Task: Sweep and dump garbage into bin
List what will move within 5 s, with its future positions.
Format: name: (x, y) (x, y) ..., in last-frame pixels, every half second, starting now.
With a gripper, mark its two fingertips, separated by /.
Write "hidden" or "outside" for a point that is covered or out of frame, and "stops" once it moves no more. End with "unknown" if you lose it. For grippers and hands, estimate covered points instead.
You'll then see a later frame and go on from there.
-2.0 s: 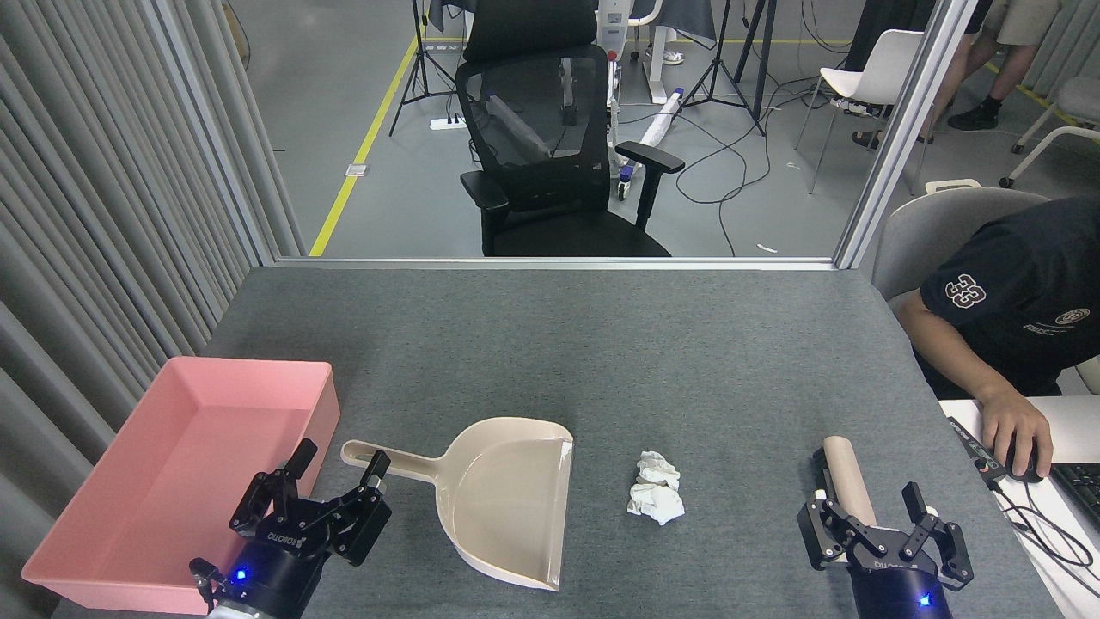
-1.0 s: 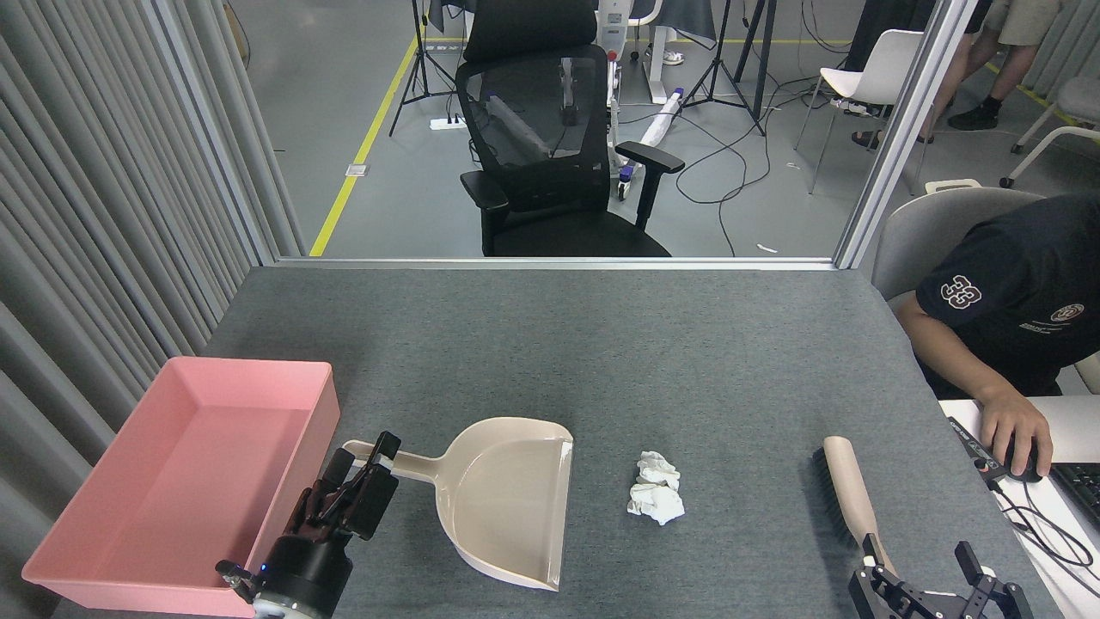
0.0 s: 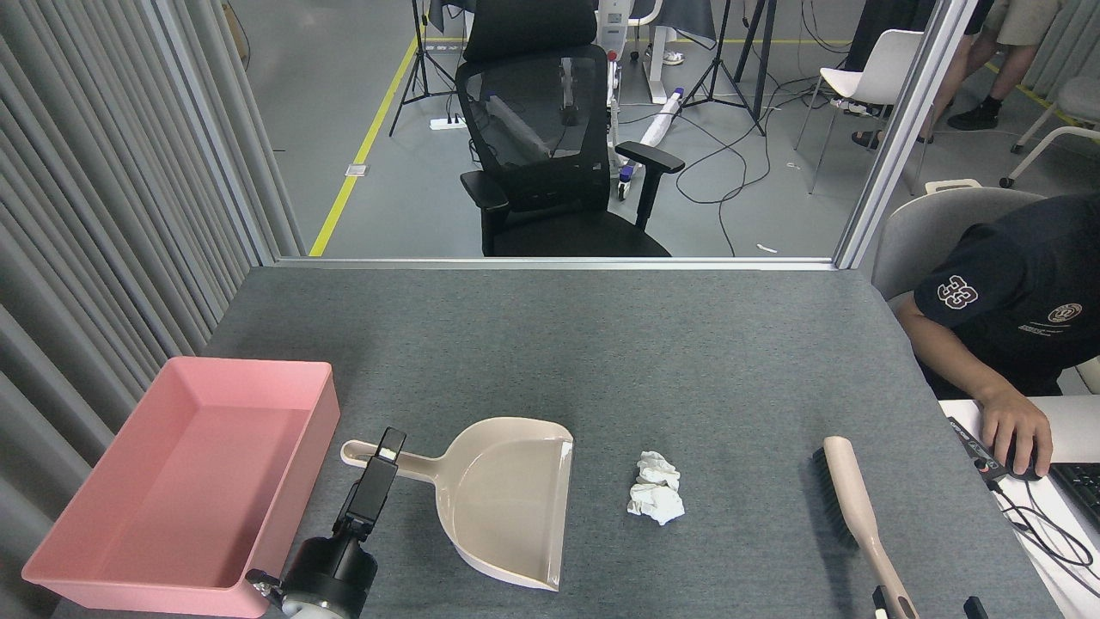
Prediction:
robot's right gripper: (966, 595)/(882, 587) (932, 604)/(852, 596) (933, 591)/(855, 582) (920, 585)/(857, 578) (915, 584)/(862, 578) (915, 585)/(863, 579) (912, 583)/(868, 578) (911, 583)/(868, 579) (899, 581)/(866, 578) (895, 577)/(875, 576) (885, 573)/(879, 573)

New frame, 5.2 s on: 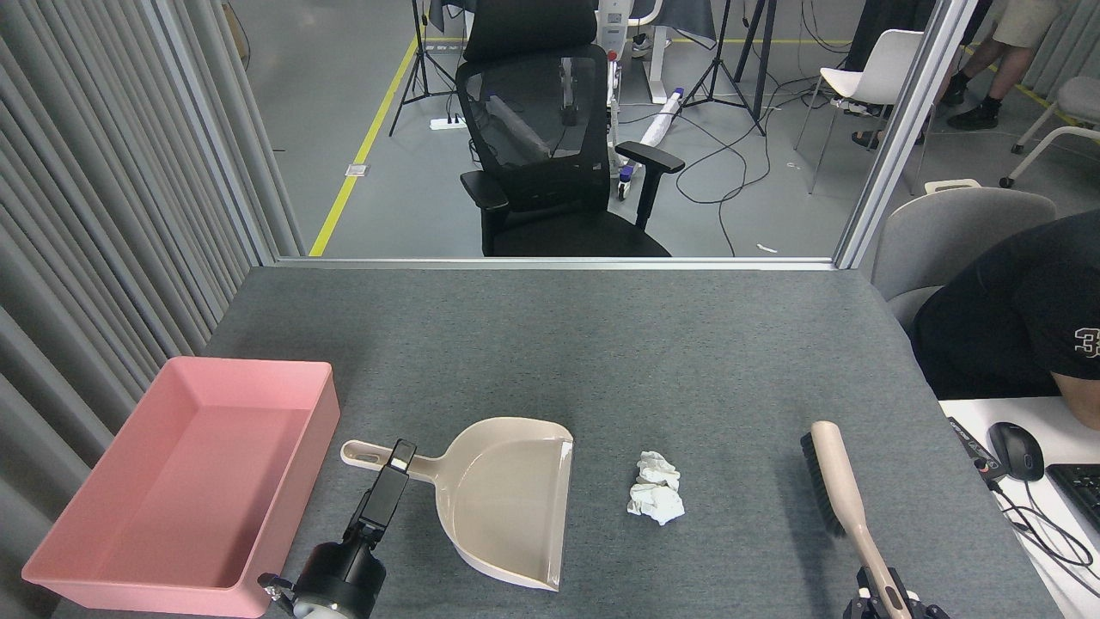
beige hand brush: (847, 509) (812, 506) (799, 507) (791, 507) (789, 506) (789, 506) (789, 506) (779, 507) (764, 521) (721, 516) (631, 494)
crumpled white paper ball: (657, 471) (657, 471) (657, 471) (657, 471) (657, 471) (657, 471) (657, 471) (657, 471) (657, 471) (648, 470) (595, 474)
crumpled white paper ball: (655, 502) (655, 502) (655, 502) (655, 502) (655, 502) (655, 502) (655, 502) (655, 502) (655, 502) (648, 503) (594, 504)
robot's left gripper: (400, 483)/(417, 450) (406, 490)/(427, 454) (386, 473)/(404, 433) (391, 476)/(407, 436) (397, 471)/(408, 437) (396, 461)/(403, 438) (403, 456)/(405, 445) (404, 453)/(405, 446) (394, 451)/(395, 444) (397, 470)/(398, 464) (398, 468)/(400, 461)
robot's right gripper: (874, 567)/(870, 567) (837, 566)/(833, 566) (827, 566)/(823, 566) (817, 568)/(813, 568) (815, 567)/(811, 567) (813, 566)/(809, 565) (813, 565)/(809, 565) (803, 568)/(799, 568) (799, 591)/(799, 591) (759, 580)/(759, 580) (667, 556)/(667, 556)

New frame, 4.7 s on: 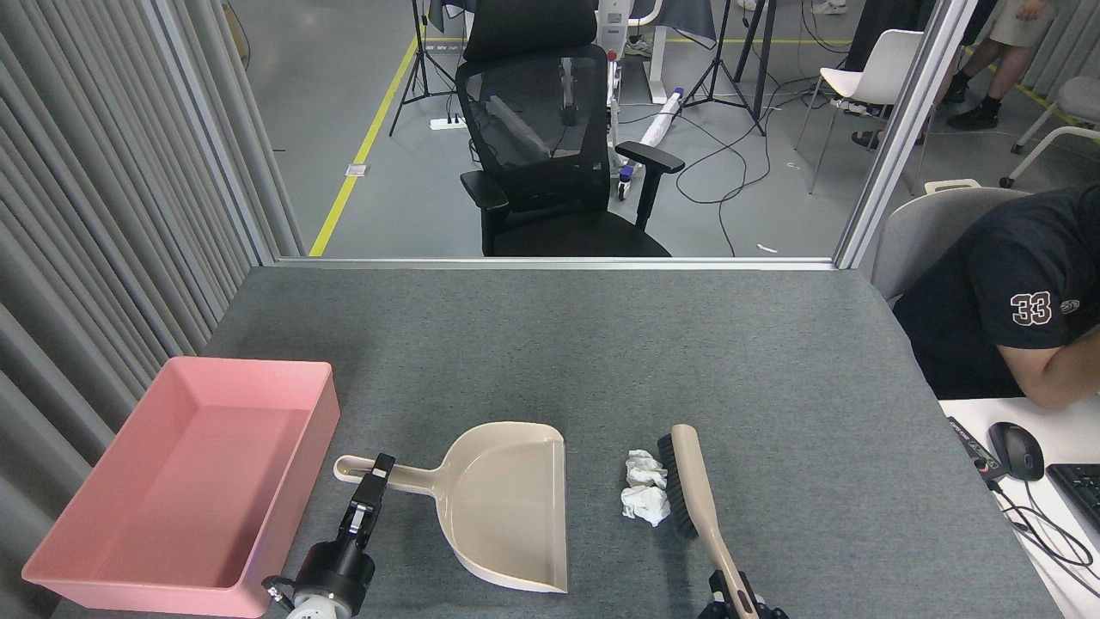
beige dustpan: (488, 499) (490, 499) (495, 500) (500, 501) (502, 502) (502, 502) (502, 502) (500, 498) (491, 479) (477, 429) (410, 395)
beige hand brush: (701, 512) (589, 483) (631, 488) (627, 496) (578, 488) (635, 485) (717, 497) (753, 519) (837, 547) (856, 561) (855, 561)
crumpled white paper ball: (644, 469) (566, 476) (569, 462) (561, 452) (530, 453) (514, 456) (516, 456) (514, 452) (505, 436) (487, 385) (426, 351)
crumpled white paper ball: (644, 504) (564, 504) (547, 509) (544, 512) (537, 512) (530, 511) (529, 511) (528, 506) (520, 487) (506, 435) (445, 402)
robot's left gripper: (397, 470)/(398, 463) (401, 469)/(403, 462) (407, 471)/(409, 464) (414, 471)/(416, 464) (415, 471)/(418, 464) (415, 472)/(418, 465) (416, 472)/(418, 465) (411, 471)/(413, 463) (400, 450)/(402, 442) (378, 415)/(378, 406) (325, 385)/(323, 376)
robot's right gripper: (725, 570)/(725, 570) (611, 539)/(611, 539) (647, 518)/(647, 518) (660, 552)/(660, 552) (579, 543)/(579, 543) (658, 540)/(658, 540) (761, 550)/(740, 550) (814, 571)/(743, 565) (831, 571)/(759, 563) stops

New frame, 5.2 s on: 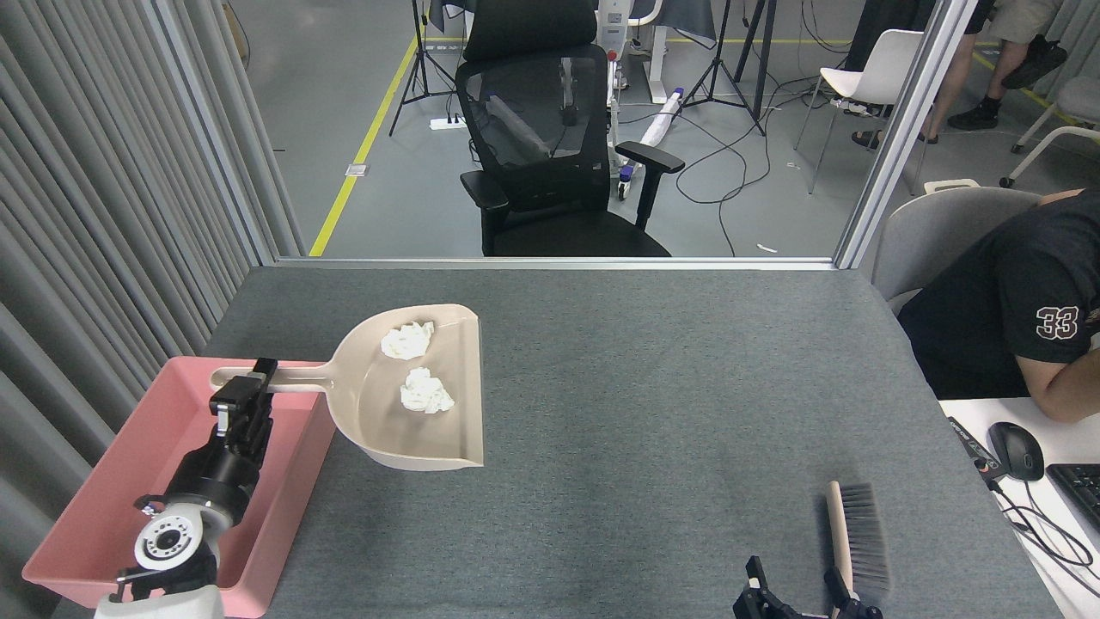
beige dustpan: (390, 385) (264, 387) (165, 437) (133, 452) (112, 446) (108, 436) (93, 414) (154, 373) (357, 410) (469, 468) (501, 492)
crumpled white paper ball: (407, 340) (282, 342) (186, 389) (159, 402) (141, 396) (196, 420) (278, 456) (289, 461) stops
crumpled white paper ball: (426, 392) (303, 392) (209, 442) (183, 459) (165, 456) (183, 466) (263, 502) (275, 504) stops
robot's left gripper: (286, 379)/(284, 370) (144, 389)/(141, 379) (26, 452)/(21, 441) outside outside outside outside (5, 350)/(3, 340) (254, 378)/(254, 369) (379, 431)/(381, 423) (410, 462)/(412, 453)
robot's right gripper: (827, 564)/(756, 556) (818, 545)/(747, 538) (786, 524)/(717, 521) (783, 530)/(714, 528) (783, 536)/(715, 534) (784, 537)/(715, 534) (780, 538)/(712, 534) (783, 537)/(715, 533) (824, 536)/(754, 526) (835, 540)/(766, 528) (838, 548)/(768, 536)

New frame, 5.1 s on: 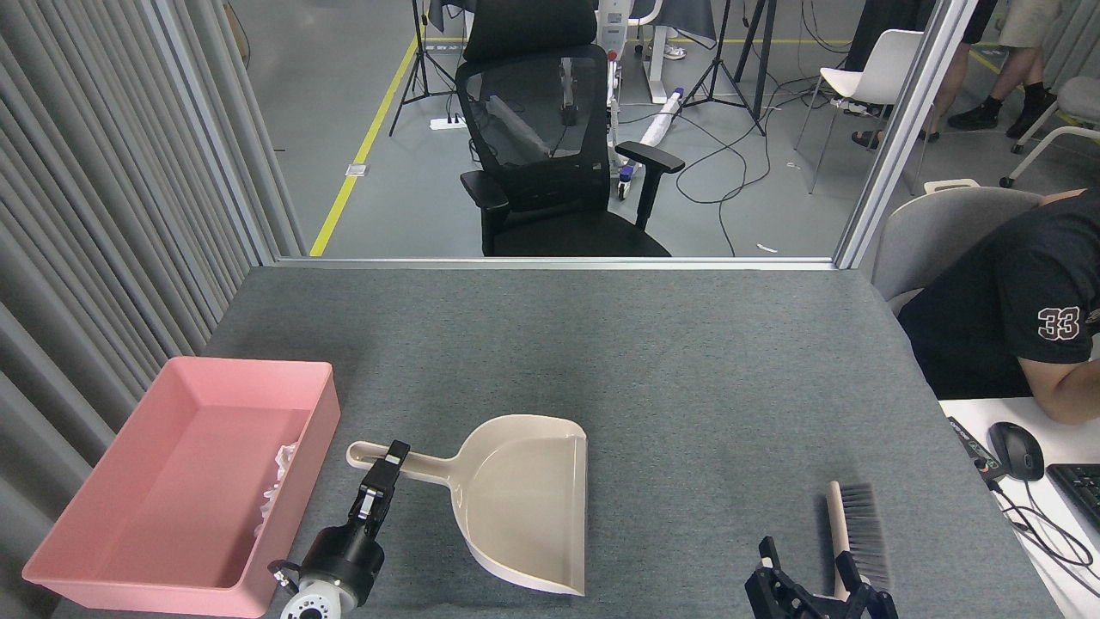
robot's left gripper: (411, 461)/(413, 450) (419, 453)/(422, 437) (412, 476)/(423, 436) (378, 508)/(402, 473) (354, 515)/(395, 491) (372, 439)/(431, 442) (395, 421)/(459, 430) (358, 433)/(425, 446) (347, 408)/(409, 403) (326, 428)/(397, 424) (328, 442)/(399, 439)
robot's right gripper: (838, 550)/(768, 538) (841, 555)/(771, 543) (851, 554)/(780, 543) (850, 549)/(779, 538) (849, 477)/(774, 474) (833, 457)/(758, 454) (834, 446)/(759, 438) (841, 427)/(766, 417) (837, 430)/(762, 420) (835, 428)/(760, 419) (826, 433)/(752, 424)

